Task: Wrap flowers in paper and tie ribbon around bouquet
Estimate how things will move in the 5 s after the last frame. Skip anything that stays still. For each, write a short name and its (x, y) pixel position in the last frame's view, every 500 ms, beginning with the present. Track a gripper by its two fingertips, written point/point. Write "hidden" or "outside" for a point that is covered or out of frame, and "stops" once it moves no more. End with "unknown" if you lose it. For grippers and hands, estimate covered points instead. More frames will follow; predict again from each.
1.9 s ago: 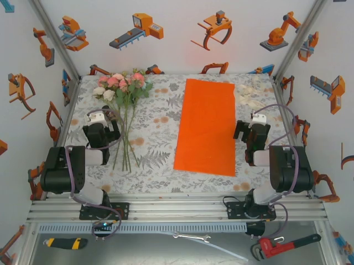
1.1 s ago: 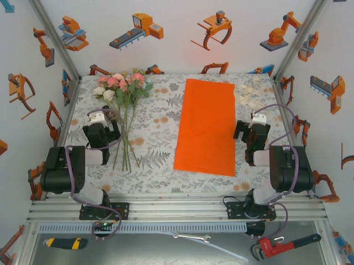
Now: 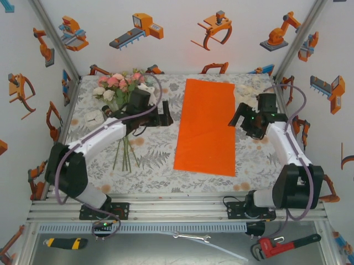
orange wrapping paper: (206, 127) (206, 127) (205, 126) (201, 125) (200, 124) (199, 124) (199, 124) stops
robot's left gripper: (152, 112)/(169, 112) (162, 123)/(179, 125) (166, 125)/(182, 128) (167, 125)/(184, 128) (169, 123)/(185, 126) (169, 123)/(186, 125) (170, 123)/(186, 125) (167, 123)/(184, 126) (167, 125)/(184, 128) (169, 124)/(185, 126) (170, 123)/(186, 126)
robot's right gripper: (236, 119)/(251, 127) (231, 116)/(243, 123) (230, 115)/(238, 121) (229, 112)/(235, 117) (226, 114)/(230, 117) (223, 115)/(226, 119) (227, 115)/(227, 115) (232, 112)/(239, 118) (230, 114)/(233, 118) (228, 113)/(231, 116) (228, 113)/(228, 113)

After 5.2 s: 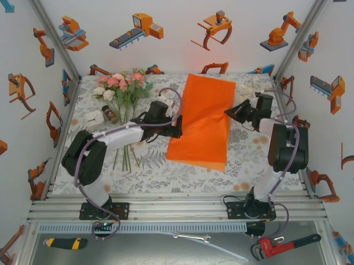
orange wrapping paper: (203, 122) (207, 123) (209, 125) (210, 125) (212, 127) (197, 135) (203, 135) (216, 138) (211, 129) (206, 122) (205, 127)
cream ribbon: (250, 95) (252, 95) (253, 95) (253, 95) (254, 95) (256, 96) (259, 98) (263, 105) stops
robot's left gripper: (165, 121)/(182, 125) (201, 140)/(213, 156) (214, 119)/(232, 129) (215, 125)/(227, 130) (217, 120)/(217, 120) (210, 107)/(210, 107) (206, 108)/(206, 108) (204, 108)/(204, 108) (196, 108)/(196, 108) (152, 96)/(153, 94) (147, 93)/(155, 91)
robot's right gripper: (233, 108)/(233, 108) (235, 109)/(235, 109) (237, 111)/(237, 111) (237, 112)/(237, 112) (238, 105)/(243, 112) (233, 122)/(239, 129) (240, 109)/(248, 119) (233, 134)/(235, 137) (228, 143)/(228, 143) (236, 144)/(236, 144) (236, 137)/(239, 140)

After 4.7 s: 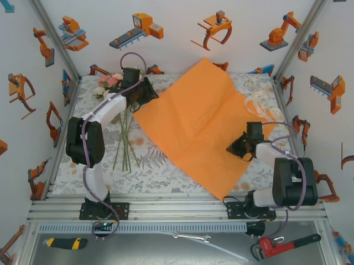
pink flower stem: (129, 113) (129, 113) (129, 113) (129, 113) (129, 113) (129, 111) (129, 99) (128, 87) (144, 77) (189, 87) (197, 98)
robot's left gripper: (146, 93)/(154, 89) (172, 108)/(172, 108) (169, 126)/(169, 126) (162, 116)/(162, 116) (154, 110)/(162, 108) (124, 102)/(133, 101) (119, 111)/(127, 111) (124, 110)/(124, 110) (142, 78)/(142, 78) (196, 87)/(196, 87) (197, 98)/(197, 98)
robot's right gripper: (235, 146)/(235, 146) (247, 128)/(251, 132) (253, 139)/(253, 139) (245, 150)/(246, 150) (244, 131)/(247, 134) (213, 120)/(224, 124) (206, 123)/(215, 126) (205, 122)/(214, 126) (208, 118)/(217, 122) (217, 121)/(227, 125) (216, 126)/(227, 129)

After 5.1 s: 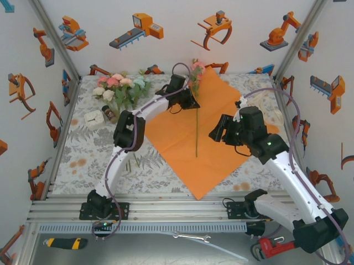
pale blue flower stem: (133, 114) (133, 114) (133, 114) (133, 114) (135, 113) (155, 98) (193, 92) (208, 107) stops
robot's left gripper: (197, 100)/(197, 100) (188, 100)/(195, 98) (140, 79)/(149, 79) (131, 109)/(139, 111) (132, 112)/(133, 112) (139, 92)/(139, 92) (203, 93)/(203, 93) (207, 104)/(207, 104) (206, 102)/(209, 103) (160, 84)/(166, 84) (121, 103)/(129, 103)
robot's right gripper: (216, 126)/(227, 129) (221, 129)/(232, 131) (225, 127)/(238, 131) (223, 126)/(236, 130) (223, 126)/(236, 130) (224, 126)/(236, 130) (225, 125)/(238, 129) (228, 126)/(240, 130) stops

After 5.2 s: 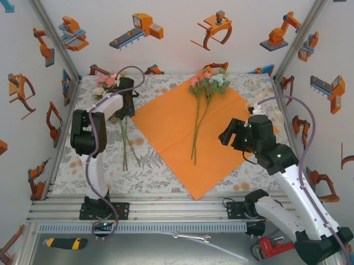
peach flower stem: (124, 114) (126, 112) (132, 108) (180, 82) (195, 99) (194, 104) stops
pink flower stem: (118, 115) (118, 115) (118, 115) (118, 115) (118, 115) (118, 115) (118, 115) (118, 115) (118, 115) (119, 115) (122, 107)
robot's left gripper: (119, 109)/(127, 108) (123, 109)/(126, 109) (128, 101)/(128, 101) (178, 82)/(178, 82) (195, 95)/(195, 95) (188, 97)/(192, 93) (136, 82)/(145, 77) (108, 103)/(117, 101) (113, 98)/(118, 97) (116, 102)/(121, 101) (121, 103)/(122, 103)
robot's right gripper: (227, 129)/(240, 133) (220, 129)/(232, 133) (215, 126)/(226, 129) (218, 126)/(229, 129) (219, 128)/(230, 131) stops

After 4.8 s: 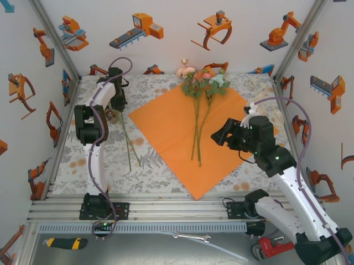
pink flower stem: (120, 115) (125, 94) (150, 93) (183, 97) (210, 101) (209, 103) stops
white flower stem: (119, 123) (119, 123) (119, 123) (119, 123) (119, 123) (119, 123) (119, 123) (119, 123) (121, 123) (122, 124) (171, 113)
robot's left gripper: (119, 104)/(120, 103) (121, 84)/(122, 84) (166, 67)/(168, 66) (225, 91)/(227, 92) (212, 91)/(213, 91) (201, 85)/(209, 85) (118, 80)/(128, 77) (113, 111)/(123, 110) (114, 117)/(120, 116) (119, 113)/(120, 113) (193, 74)/(194, 74)

